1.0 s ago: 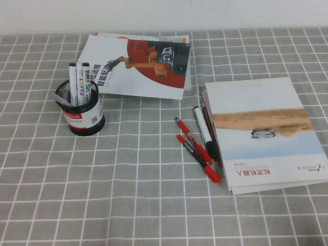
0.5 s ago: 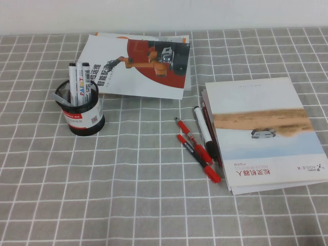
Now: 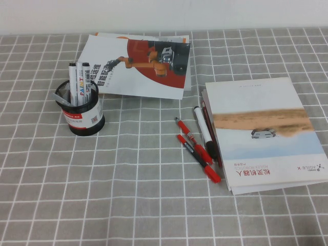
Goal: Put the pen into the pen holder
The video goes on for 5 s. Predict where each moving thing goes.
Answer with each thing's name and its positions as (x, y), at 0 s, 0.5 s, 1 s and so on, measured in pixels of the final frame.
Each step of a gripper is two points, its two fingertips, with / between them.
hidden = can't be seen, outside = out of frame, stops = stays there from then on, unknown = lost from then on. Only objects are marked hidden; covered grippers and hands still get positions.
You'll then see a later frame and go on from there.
black pen with red cap and end: (199, 158) (199, 158) (199, 158) (199, 158) (199, 158) (199, 158) (199, 158) (198, 159) (198, 160) (188, 156) (142, 133)
robot's right gripper: outside outside outside outside (272, 154)/(272, 154) (214, 152)/(214, 152) (173, 153)/(182, 145) (183, 157)/(191, 150) (186, 156)/(194, 149) (188, 157)/(190, 155) (142, 137)/(145, 135)

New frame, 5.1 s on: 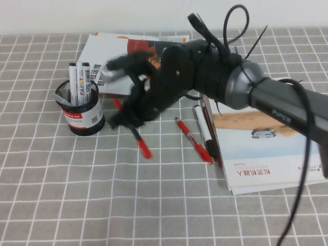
black pen with red cap and end: (132, 128) (88, 80) (65, 63) (88, 91) stops
robot's right gripper: (127, 123)/(129, 121) (77, 60)/(80, 58) (61, 53)/(64, 51) (76, 67)/(90, 62) (94, 67)/(94, 67) (177, 112)/(177, 112) (263, 144)/(263, 144) outside outside outside outside

